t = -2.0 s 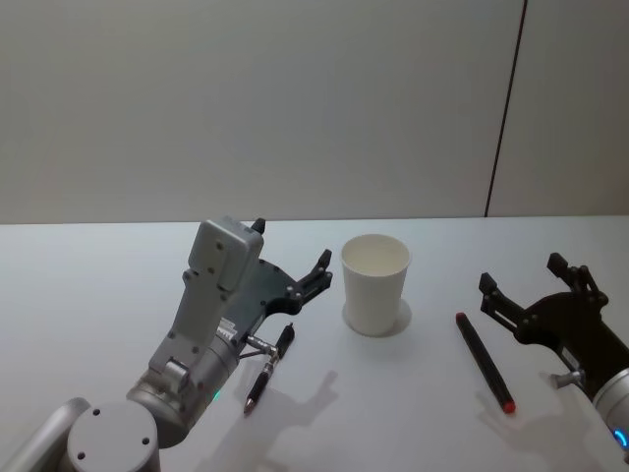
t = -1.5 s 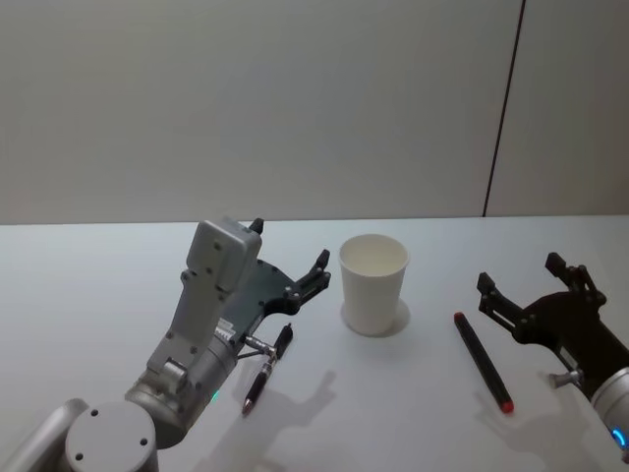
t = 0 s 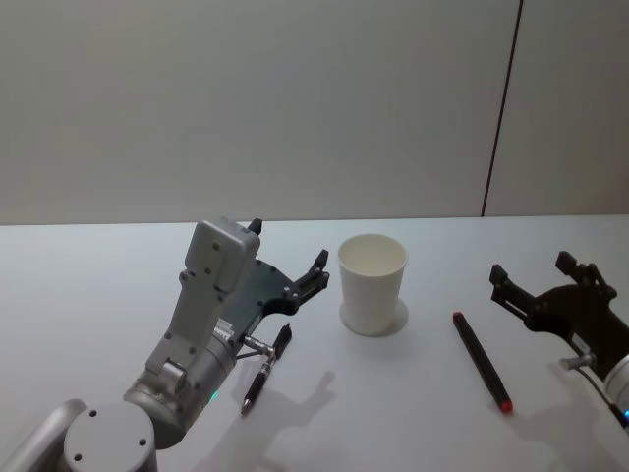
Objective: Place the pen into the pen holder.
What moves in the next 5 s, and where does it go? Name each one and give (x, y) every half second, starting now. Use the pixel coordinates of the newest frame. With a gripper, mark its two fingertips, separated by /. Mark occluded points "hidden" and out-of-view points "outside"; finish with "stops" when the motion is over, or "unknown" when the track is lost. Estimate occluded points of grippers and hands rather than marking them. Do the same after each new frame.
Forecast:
black marker with red ends: (484, 362) (484, 362) (484, 362) (484, 362) (484, 362) (484, 362) (484, 362) (484, 362) (484, 362) (484, 362) (496, 361)
right gripper: (496, 267)/(562, 255) (484, 274)/(547, 266) (471, 279)/(533, 275) (467, 294)/(529, 291) (469, 302)/(531, 301) (467, 303)/(529, 301) (457, 308)/(518, 300) (449, 317)/(507, 306) (446, 323)/(501, 313) (457, 327)/(491, 319) (475, 337)/(489, 331)

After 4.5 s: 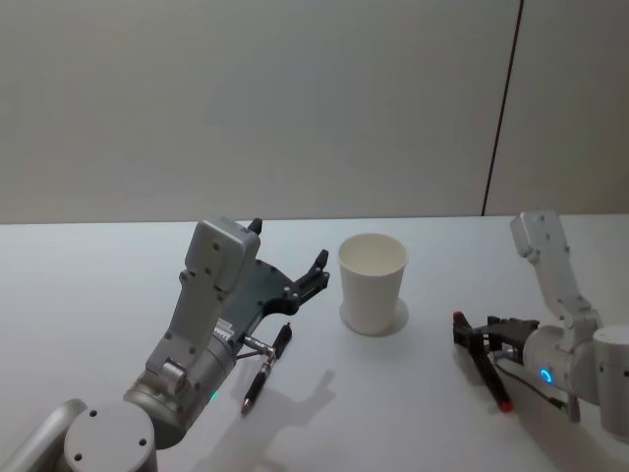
black marker with red ends: (484, 362) (496, 361) (497, 352) (497, 337) (496, 297) (489, 256) (472, 218) (455, 180) (442, 167) (439, 164) (424, 163)
right gripper: (457, 327)/(491, 319) (475, 337)/(489, 331) (475, 327)/(490, 322) (476, 311)/(491, 306) (476, 268)/(491, 263) (468, 228)/(484, 222) (450, 194)/(467, 184) (431, 159)/(450, 147) (423, 149)/(442, 134) (423, 148)/(442, 131) (407, 147)/(425, 131)

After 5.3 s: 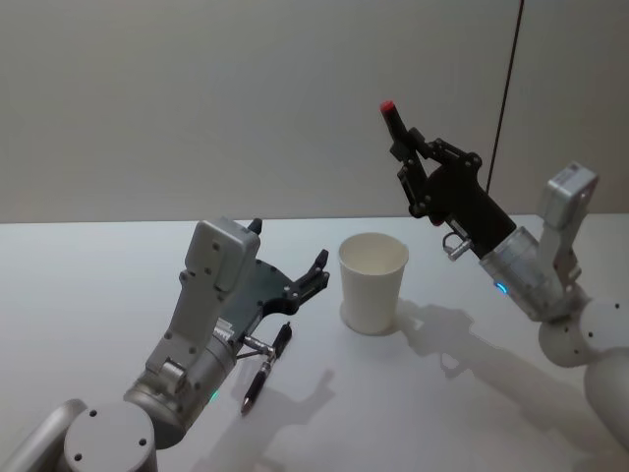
black marker with red ends: (412, 163) (398, 170) (384, 180) (377, 187) (374, 200) (372, 225) (375, 256) (382, 262) (375, 263) (380, 263) (382, 263)
right gripper: (395, 147)/(413, 131) (381, 153)/(399, 137) (367, 163)/(384, 148) (359, 170)/(375, 157) (358, 175)/(375, 161) (356, 180)/(378, 163) (346, 187)/(385, 159) (341, 190)/(392, 153) (353, 176)/(408, 141) (389, 168)/(451, 136) (428, 168)/(497, 142)

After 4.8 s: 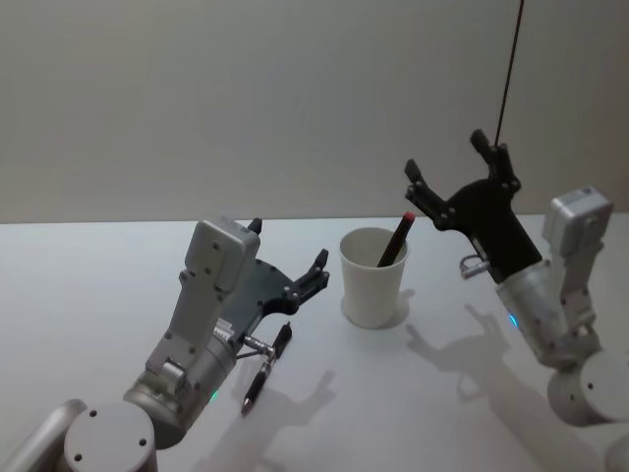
left gripper: (258, 221)/(324, 253) (258, 221)/(324, 253) (260, 221)/(327, 253) (260, 221)/(327, 253) (260, 221)/(327, 253) (258, 221)/(324, 253) (257, 223)/(322, 255) (250, 225)/(316, 254) (248, 241)/(312, 265) (247, 256)/(308, 277) (250, 275)/(310, 295)
right gripper: (411, 163)/(478, 133) (455, 175)/(527, 155) (502, 194)/(576, 187) (518, 212)/(592, 211) (523, 221)/(596, 221) stops

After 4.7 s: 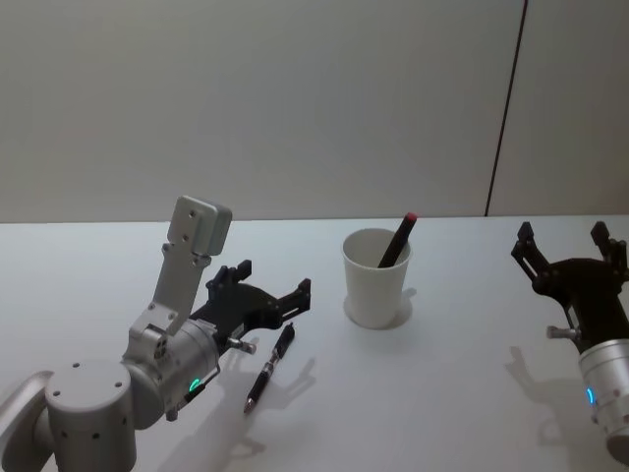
left gripper: (247, 263)/(307, 281) (253, 283)/(312, 304) (257, 300)/(315, 322) (257, 313)/(315, 334) (257, 322)/(313, 342) (258, 328)/(313, 347) (256, 330)/(312, 349) (256, 332)/(312, 350) (260, 333)/(305, 347) (266, 336)/(288, 342) (264, 338)/(278, 343)

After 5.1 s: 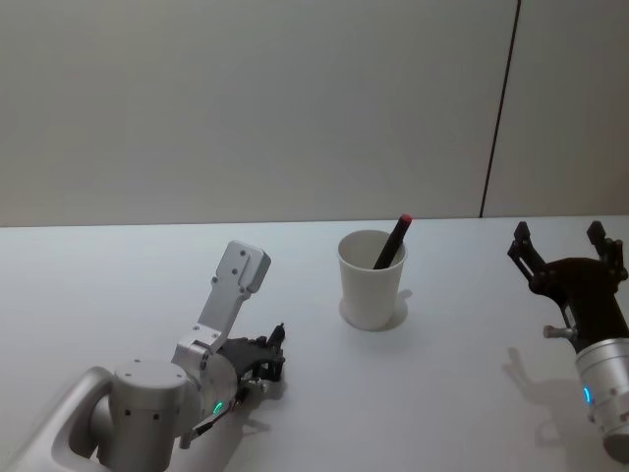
black ballpoint pen: (259, 367) (265, 337) (271, 306) (281, 276) (305, 245) (316, 230) (328, 234) (333, 241) (338, 246) (342, 251) (348, 255)
left gripper: (263, 338)/(276, 343) (269, 307)/(282, 312) (274, 276)/(287, 281) (283, 244)/(297, 250) (306, 211)/(320, 221) (317, 195)/(333, 207) (329, 200)/(346, 215) (336, 206)/(353, 223) (341, 213)/(358, 230) (347, 218)/(363, 236) (353, 222)/(369, 241)
right gripper: (522, 224)/(596, 224) (522, 224)/(596, 224) (522, 224)/(596, 224) (522, 224)/(596, 224) (524, 224)/(598, 224) (526, 224)/(599, 224) (512, 221)/(583, 217) (494, 216)/(562, 208) (476, 211)/(541, 199) (465, 208)/(529, 193) (464, 208)/(528, 193)

